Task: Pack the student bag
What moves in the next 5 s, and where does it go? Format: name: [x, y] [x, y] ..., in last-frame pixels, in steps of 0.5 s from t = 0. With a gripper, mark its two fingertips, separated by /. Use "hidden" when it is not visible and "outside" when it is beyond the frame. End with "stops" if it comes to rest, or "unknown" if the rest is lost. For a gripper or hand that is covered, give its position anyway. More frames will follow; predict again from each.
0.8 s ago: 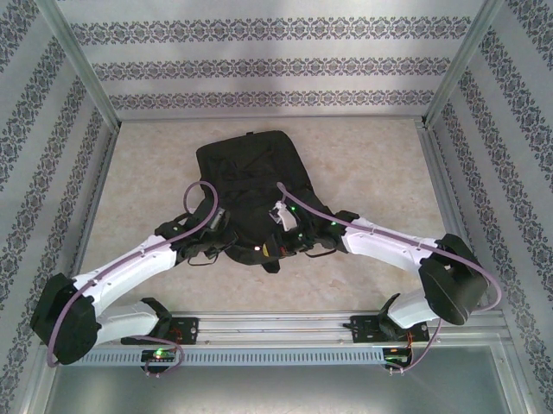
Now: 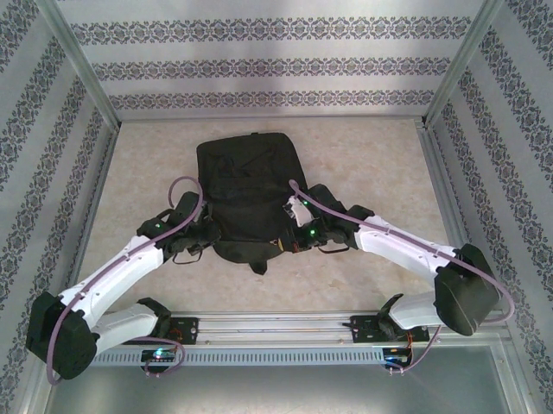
black backpack: [251, 198] [246, 196] [242, 194] [238, 193] [235, 192] [235, 192] [234, 192] [233, 191] [233, 191] [236, 192] [250, 197]
robot's left gripper: [215, 234]/[215, 234] [192, 221]/[200, 217] [176, 225]/[189, 214] [193, 237]/[197, 233] [192, 234]/[193, 234] [185, 232]/[185, 231] [182, 240]/[197, 226] [206, 245]/[217, 234] [207, 242]/[207, 241] [214, 241]/[214, 241] [251, 245]/[254, 244]
robot's right gripper: [283, 245]/[283, 245] [247, 242]/[247, 242] [222, 235]/[222, 235] [223, 237]/[223, 237] [237, 245]/[237, 245] [262, 235]/[262, 235] [252, 242]/[252, 242] [250, 240]/[250, 240] [262, 235]/[262, 235] [284, 216]/[284, 216] [309, 212]/[309, 212]

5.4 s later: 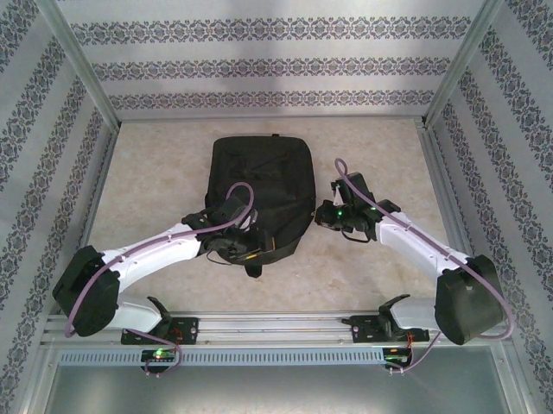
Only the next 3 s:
robot's left gripper: [259, 252]/[271, 249] [236, 213]/[259, 209] [164, 189]/[196, 187] [154, 206]/[183, 202] [159, 191]/[188, 189] [153, 204]/[183, 200] [153, 202]/[183, 199]
robot's right gripper: [318, 218]/[320, 218] [313, 190]/[339, 194] [336, 176]/[368, 172] [370, 202]/[400, 206] [358, 187]/[387, 188] stops

